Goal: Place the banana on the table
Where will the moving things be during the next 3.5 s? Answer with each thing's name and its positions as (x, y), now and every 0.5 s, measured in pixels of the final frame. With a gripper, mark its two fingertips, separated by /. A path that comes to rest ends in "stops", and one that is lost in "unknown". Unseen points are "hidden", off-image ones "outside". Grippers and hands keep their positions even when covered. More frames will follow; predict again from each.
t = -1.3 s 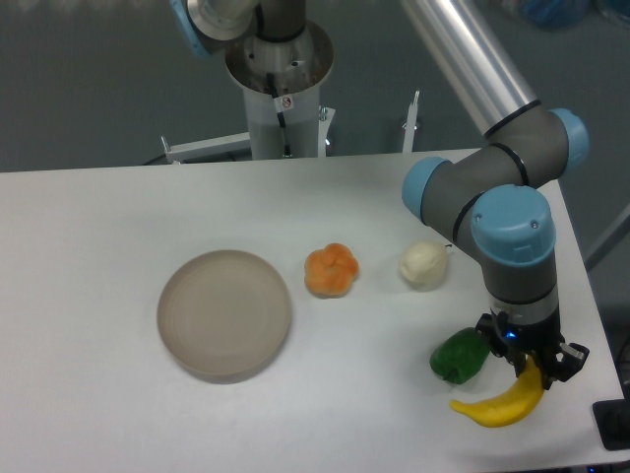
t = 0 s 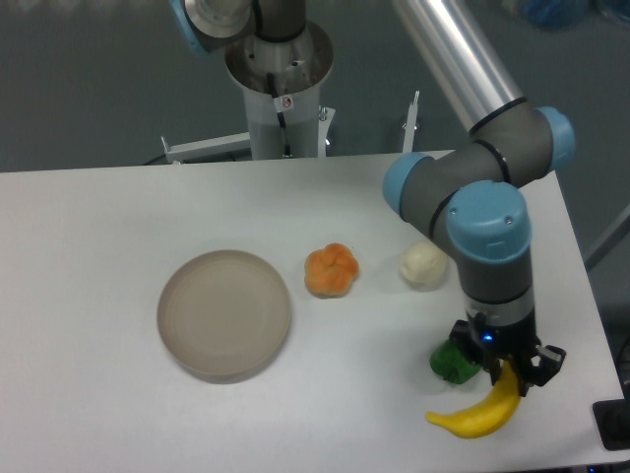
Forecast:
yellow banana: (499, 392) (431, 407) (373, 399) (348, 386) (338, 385) stops
gripper: (533, 389)/(506, 379) (453, 395)/(426, 391) (396, 387)/(371, 385) (370, 372)/(348, 370) (357, 372)/(335, 369) (358, 373)/(334, 370) (371, 372)/(329, 366) (447, 368)/(388, 364)

